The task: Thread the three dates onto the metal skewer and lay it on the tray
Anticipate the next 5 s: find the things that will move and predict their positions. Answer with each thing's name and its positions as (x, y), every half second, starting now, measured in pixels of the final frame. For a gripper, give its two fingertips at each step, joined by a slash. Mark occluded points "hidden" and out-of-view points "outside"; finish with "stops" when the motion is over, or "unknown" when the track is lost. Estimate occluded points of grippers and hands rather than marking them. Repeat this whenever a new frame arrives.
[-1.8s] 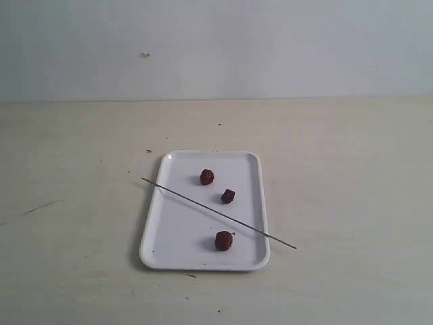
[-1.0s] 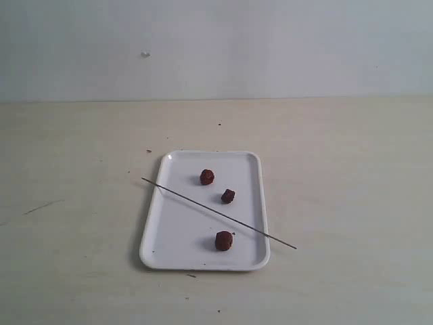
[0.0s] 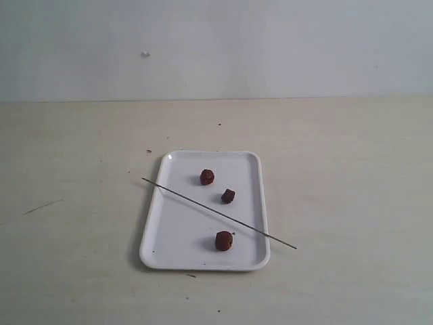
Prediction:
robot's right gripper: outside (374, 143)/(375, 143) (298, 181)/(301, 181) (248, 178)/(255, 173) (239, 217)/(250, 201) (247, 237)/(259, 220) (243, 232)/(255, 213) (247, 237)/(257, 218) (244, 244)/(254, 224) (243, 242)/(253, 222) (247, 237)/(253, 224)

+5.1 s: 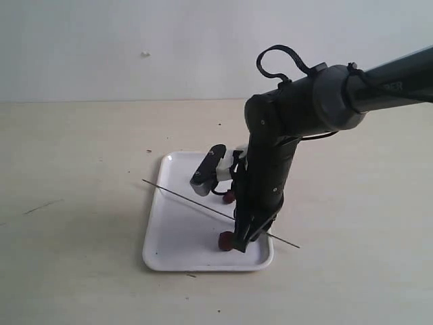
thin metal skewer: (221, 213) (221, 213) (261, 199) (309, 183) (360, 196) (386, 194) (386, 191) (386, 188) (386, 185) (386, 180) (386, 175)
robot's right gripper: (248, 238)/(253, 226) (250, 230)/(251, 229) (258, 198)/(258, 197) (331, 218)/(332, 217) (421, 260)/(423, 258) outside outside outside (432, 270)/outside (432, 268)/(432, 267) (428, 262)/(430, 261)

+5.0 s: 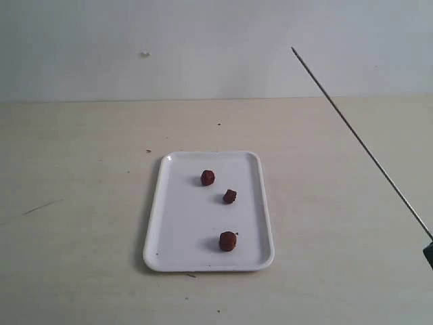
thin metal skewer: (386, 175) (386, 173) (387, 171) (386, 171) (386, 170) (386, 170) (386, 170) (386, 169) (390, 170) (399, 193) (377, 254)
large dark red date: (228, 241) (228, 241) (228, 241) (228, 241) (228, 241) (228, 241) (228, 241) (228, 241) (228, 231) (216, 196) (202, 178)
robot's left gripper: outside (39, 103)/(39, 103) (199, 187)/(199, 188) (222, 233)/(222, 234) (232, 222)/(223, 248) (235, 228)/(226, 257) (236, 233)/(226, 261) (234, 238)/(228, 257) (236, 229)/(231, 245) (226, 192)/(219, 208) (208, 168)/(202, 184)
robot's right gripper: (428, 262)/(430, 261) (429, 263)/(430, 262) (428, 262)/(430, 261) (428, 262)/(429, 261) (428, 262)/(429, 261) (428, 262)/(429, 261) (427, 260)/(428, 259) (426, 259)/(428, 258) (427, 258)/(428, 257) outside outside

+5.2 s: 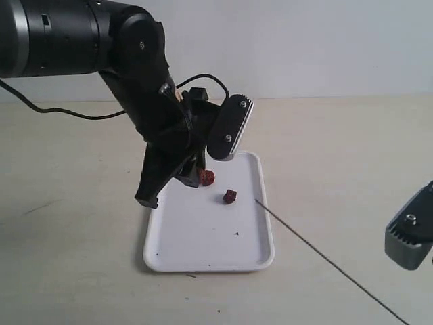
thin metal skewer: (360, 286) (336, 290) (326, 277) (320, 271) (314, 262) (307, 251) (303, 243) (302, 241) (300, 239) (308, 228) (328, 202)
large dark red date: (197, 176) (211, 192) (215, 193) (216, 192) (219, 192) (223, 193) (226, 192) (225, 191) (224, 190) (235, 179) (264, 153)
robot's left gripper: (202, 170)/(195, 186) (217, 188)/(207, 204) (221, 189)/(210, 205) (223, 188)/(212, 205) (223, 187)/(213, 203) (227, 186)/(217, 203) (232, 188)/(222, 205) (236, 183)/(220, 210) (240, 173)/(222, 206) (220, 164)/(201, 196) (182, 138)/(178, 151)
robot's right gripper: outside outside outside outside (366, 311)/(367, 310) (333, 276)/(334, 275) (311, 260)/(312, 259) (309, 259)/(310, 258) (309, 259)/(310, 258) (309, 258)/(310, 257) (322, 245)/(323, 244)

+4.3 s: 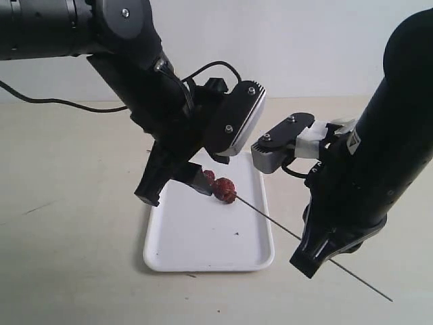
thin metal skewer: (300, 239) (320, 212) (340, 186) (361, 159) (403, 189) (401, 202) (398, 199) (396, 201) (394, 203) stops
large dark red date: (224, 190) (253, 164) (281, 138) (310, 112) (361, 145) (358, 162) (354, 157) (352, 159) (350, 162) (351, 165) (351, 167)
robot's left gripper: (227, 163)/(209, 196) (207, 161)/(198, 178) (159, 95)/(158, 109) (137, 88)/(141, 100) (176, 144)/(173, 174) (233, 145)/(243, 173) (201, 144)/(222, 162) (215, 162)/(222, 187) (238, 177)/(229, 203) (245, 173)/(235, 198) (235, 179)/(224, 203)
robot's right gripper: (309, 258)/(310, 257) (311, 257)/(312, 256) (325, 235)/(327, 234) (398, 214)/(399, 213) outside outside outside outside outside outside outside

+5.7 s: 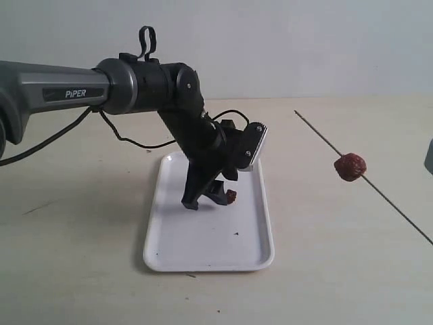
thin metal skewer: (393, 205) (393, 205) (393, 205) (408, 206) (402, 231) (375, 264) (352, 270) (344, 264) (340, 259) (338, 253) (337, 252)
large dark red date: (350, 167) (350, 167) (350, 167) (366, 167) (359, 191) (331, 227) (307, 233) (296, 224) (291, 218) (289, 214) (288, 213)
small dark red date: (230, 196) (230, 196) (230, 196) (235, 176) (224, 167) (227, 163) (235, 159) (235, 159) (232, 161) (230, 166) (235, 171)
robot's left gripper: (237, 179)/(226, 205) (238, 188)/(228, 213) (237, 191)/(231, 207) (243, 172)/(236, 189) (236, 156)/(229, 173) (235, 155)/(225, 172) (241, 153)/(231, 171) (243, 153)/(230, 171) (238, 155)/(224, 172) (246, 166)/(230, 182) (246, 168)/(230, 184)
robot's right gripper: outside outside outside outside outside outside outside (389, 314)/(390, 312) (381, 311)/(382, 310) (379, 305)/(380, 304) (380, 302)/(381, 300)

